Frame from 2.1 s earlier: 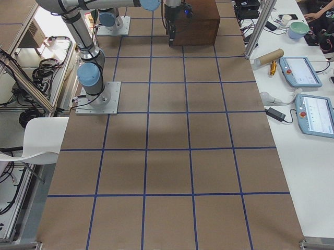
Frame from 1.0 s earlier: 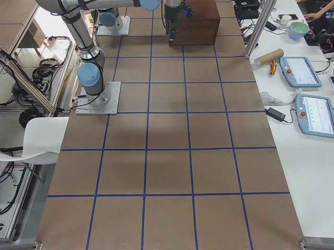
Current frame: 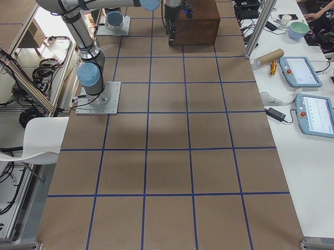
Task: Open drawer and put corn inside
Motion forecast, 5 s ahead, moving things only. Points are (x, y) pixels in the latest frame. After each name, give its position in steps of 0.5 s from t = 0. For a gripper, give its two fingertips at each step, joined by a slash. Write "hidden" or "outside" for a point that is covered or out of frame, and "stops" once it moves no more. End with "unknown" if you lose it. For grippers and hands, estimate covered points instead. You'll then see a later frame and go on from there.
robot's left gripper: outside outside outside (186, 0)/(187, 4) (188, 4)/(190, 5) (188, 6)/(190, 8) (188, 8)/(189, 9) (188, 8)/(189, 9) (187, 5)/(188, 7) (185, 3)/(187, 5) (184, 1)/(187, 3)

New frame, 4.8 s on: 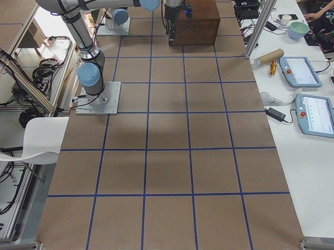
robot's left gripper: (185, 2)/(187, 4) (184, 0)/(186, 2) outside/(185, 1) outside outside outside outside outside/(179, 1) (178, 2)/(178, 7) stops

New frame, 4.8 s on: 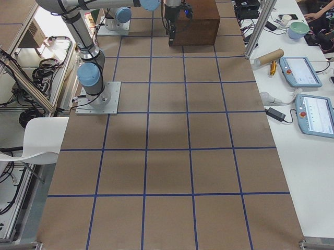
robot's left gripper: (178, 4)/(178, 8) (178, 5)/(178, 7) (178, 6)/(178, 6) (178, 5)/(178, 5) outside outside outside outside outside outside outside

